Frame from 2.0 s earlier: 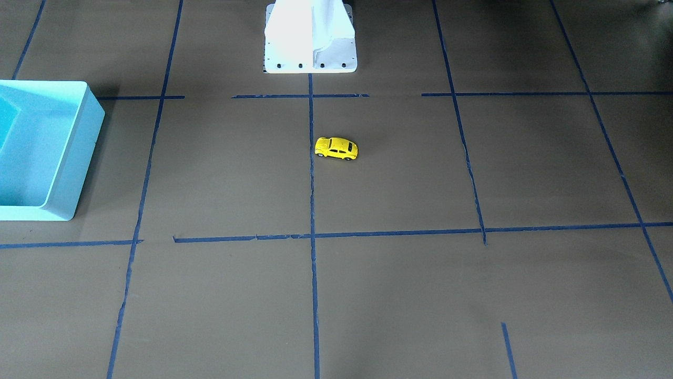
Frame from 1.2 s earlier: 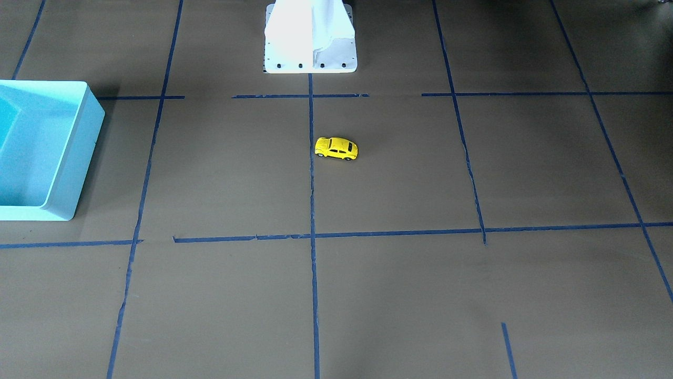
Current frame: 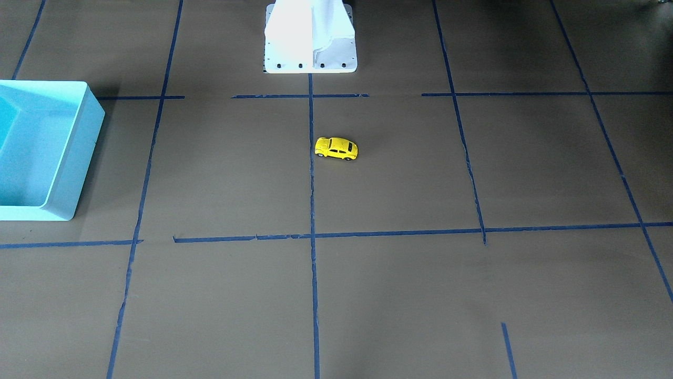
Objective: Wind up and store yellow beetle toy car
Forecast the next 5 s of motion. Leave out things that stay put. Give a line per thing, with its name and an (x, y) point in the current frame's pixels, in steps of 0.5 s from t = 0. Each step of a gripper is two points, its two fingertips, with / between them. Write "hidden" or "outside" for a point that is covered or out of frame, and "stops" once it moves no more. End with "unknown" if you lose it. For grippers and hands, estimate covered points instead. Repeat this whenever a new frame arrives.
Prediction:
robot's left gripper: outside outside outside/(648, 150) (592, 196)/(554, 169) (438, 185)/(418, 150) (331, 149)/(322, 113) (319, 139)/(311, 103) (329, 148)/(328, 115) (334, 154)/(339, 124) (321, 155)/(325, 126) (314, 162)/(318, 133)

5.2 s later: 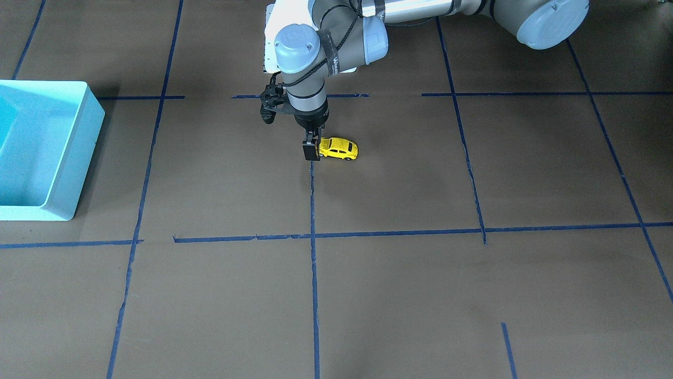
yellow beetle toy car: (336, 148) (336, 148) (336, 148) (336, 148) (336, 148) (333, 148) (322, 148) (310, 148) (306, 152) (305, 161) (305, 167)
robot's left gripper: (316, 159)/(321, 130) (320, 156)/(325, 127) (318, 153)/(324, 125) (319, 156)/(326, 128) (320, 158)/(326, 130) (322, 157)/(327, 136) (315, 157)/(318, 141) (296, 153)/(297, 137) (294, 163)/(295, 147) (295, 170)/(295, 153) (293, 174)/(294, 157)

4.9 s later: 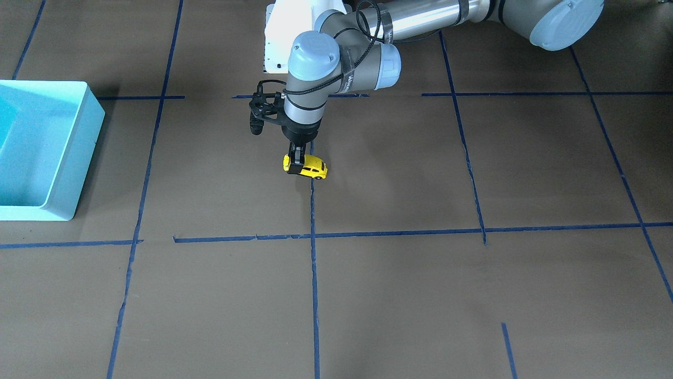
yellow beetle toy car: (305, 166) (305, 169) (306, 171) (308, 172) (314, 172) (322, 172) (330, 172) (338, 170) (344, 168) (344, 167) (250, 166)
robot's left gripper: (293, 172)/(294, 156) (295, 177)/(296, 160) (294, 178)/(295, 162) (295, 178)/(296, 162) (299, 179)/(299, 163) (306, 180)/(306, 163) (316, 179)/(316, 163) (325, 178)/(325, 162) (333, 177)/(332, 161) (335, 177)/(335, 156) (336, 180)/(336, 151)

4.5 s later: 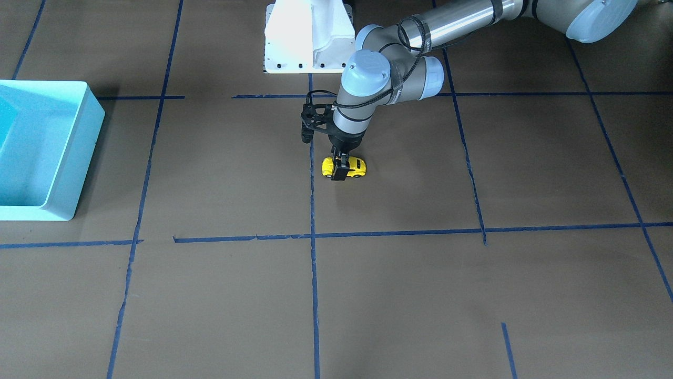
yellow beetle toy car: (344, 167) (245, 166) (146, 165) (113, 164) stops
robot's left gripper: (335, 178)/(335, 156) (336, 180)/(336, 151) (345, 184)/(344, 154) (363, 191)/(359, 160) (411, 205)/(399, 174) (504, 212)/(477, 179) (576, 195)/(542, 167) outside/(643, 144) outside outside outside
robot's right gripper: outside outside outside outside outside outside outside outside (49, 148)/(8, 177) (108, 145)/(85, 176) (109, 142)/(95, 174)

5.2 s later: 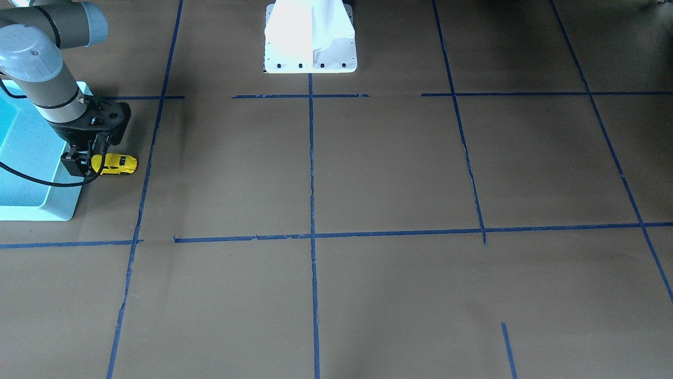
yellow beetle toy car: (113, 164) (113, 164) (113, 164) (113, 163) (110, 155) (97, 130) (29, 124) (10, 128) (18, 138) (26, 148) (31, 154)
robot's right gripper: (108, 143)/(96, 175) (112, 146)/(101, 177) (118, 146)/(109, 177) (120, 149)/(112, 177) (121, 154)/(117, 169) (100, 124)/(94, 140) (17, 109)/(11, 126) (9, 138)/(2, 154) (34, 142)/(28, 158) (35, 143)/(29, 159) (36, 148)/(30, 164)

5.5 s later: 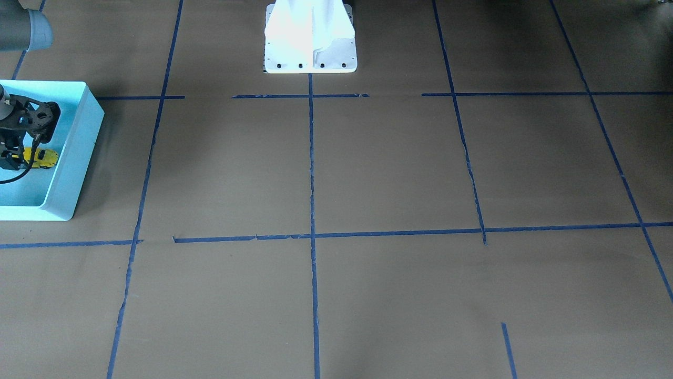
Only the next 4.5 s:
robot's right gripper: (39, 140)/(29, 167) (9, 111)/outside outside outside outside outside outside outside outside outside

